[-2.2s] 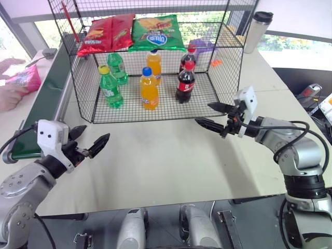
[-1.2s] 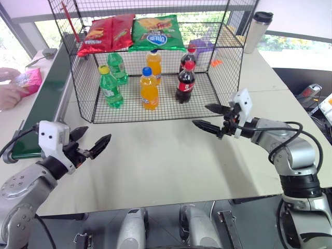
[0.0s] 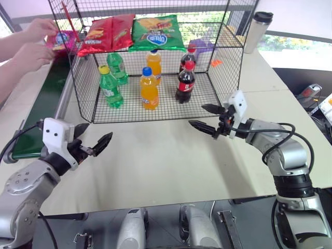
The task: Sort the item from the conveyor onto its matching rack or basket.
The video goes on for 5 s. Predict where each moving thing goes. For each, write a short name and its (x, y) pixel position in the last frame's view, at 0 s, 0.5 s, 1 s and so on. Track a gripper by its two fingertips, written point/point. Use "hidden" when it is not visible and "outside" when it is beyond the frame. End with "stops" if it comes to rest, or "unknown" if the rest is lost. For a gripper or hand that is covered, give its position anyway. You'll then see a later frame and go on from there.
pink chip bag: (62, 43) (57, 64) (47, 80) (39, 98) (34, 109) (32, 104) (29, 100) (37, 95) (76, 72) (105, 64) (114, 69)
left gripper: (90, 123)/(113, 132) (63, 119)/(76, 130) (28, 113)/(29, 128) (12, 110)/(6, 126) (23, 114)/(18, 125) (27, 111)/(25, 116) (25, 100)/(25, 104) outside (40, 57)/(42, 64) (84, 51)/(87, 57) (94, 58)/(97, 63)
right gripper: (201, 106)/(188, 121) (189, 99)/(178, 117) (174, 91)/(165, 112) (166, 85)/(158, 109) (168, 85)/(159, 107) (170, 84)/(160, 106) (177, 75)/(167, 95) (182, 76)/(175, 95) (169, 93)/(164, 113) (156, 76)/(142, 98) (145, 75)/(135, 88)

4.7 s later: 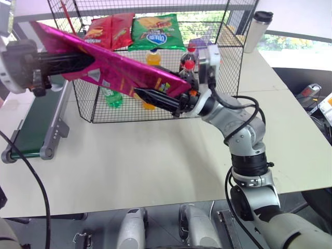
pink chip bag: (112, 65) (116, 72) (161, 68) (187, 45) (207, 16) (205, 16) (200, 21) (200, 20) (202, 15) (201, 13) (198, 21)
left gripper: (92, 53)/(95, 59) (95, 61)/(99, 66) (86, 68)/(97, 77) (94, 70)/(111, 81) (107, 71)/(129, 83) (114, 79)/(137, 92) (116, 85)/(138, 98) (115, 88)/(137, 99) (115, 89)/(137, 101) (115, 91)/(138, 102) (116, 93)/(138, 104)
right gripper: (151, 66)/(133, 89) (140, 81)/(136, 88) (180, 73)/(177, 79) (197, 48)/(194, 54) (209, 20)/(206, 25) (204, 19)/(202, 24) (198, 22)/(193, 33) (198, 20)/(188, 33) (201, 17)/(195, 26) (199, 18)/(197, 24) (195, 23)/(182, 37)

